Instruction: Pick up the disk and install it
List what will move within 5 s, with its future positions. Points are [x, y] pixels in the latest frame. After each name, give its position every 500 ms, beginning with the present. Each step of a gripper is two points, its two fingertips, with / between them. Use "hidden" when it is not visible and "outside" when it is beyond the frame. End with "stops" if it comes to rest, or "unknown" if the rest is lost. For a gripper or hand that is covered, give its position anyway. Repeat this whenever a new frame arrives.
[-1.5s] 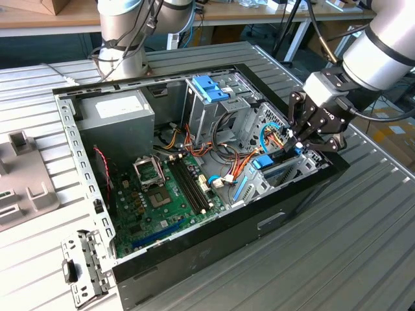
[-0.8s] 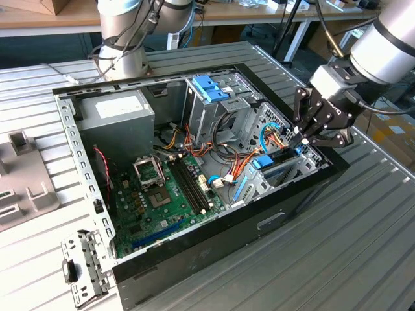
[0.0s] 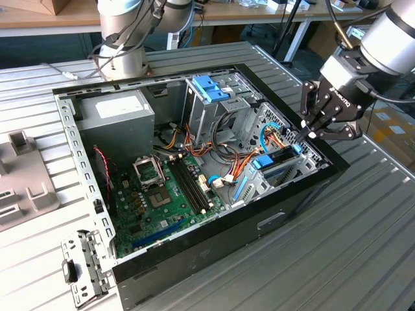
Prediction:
gripper: [301, 137]/[302, 137] [303, 136]/[303, 137] [303, 136]/[303, 137] [303, 136]/[303, 137] [300, 132]/[306, 141] [298, 130]/[308, 143] [296, 128]/[307, 142] [291, 123]/[300, 136] [286, 120]/[296, 133] [281, 122]/[290, 136] [281, 122]/[290, 136]

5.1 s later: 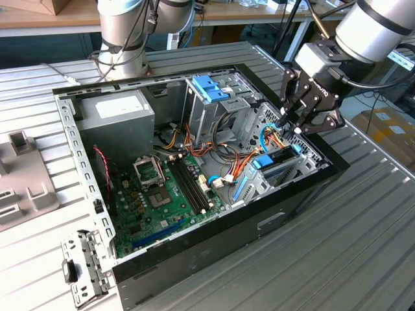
gripper: [281, 123]/[290, 135] [284, 128]/[286, 131] [284, 128]/[286, 131] [281, 130]/[283, 132] [280, 134]/[281, 137] [282, 139]/[284, 142] [283, 143]/[285, 146] stops

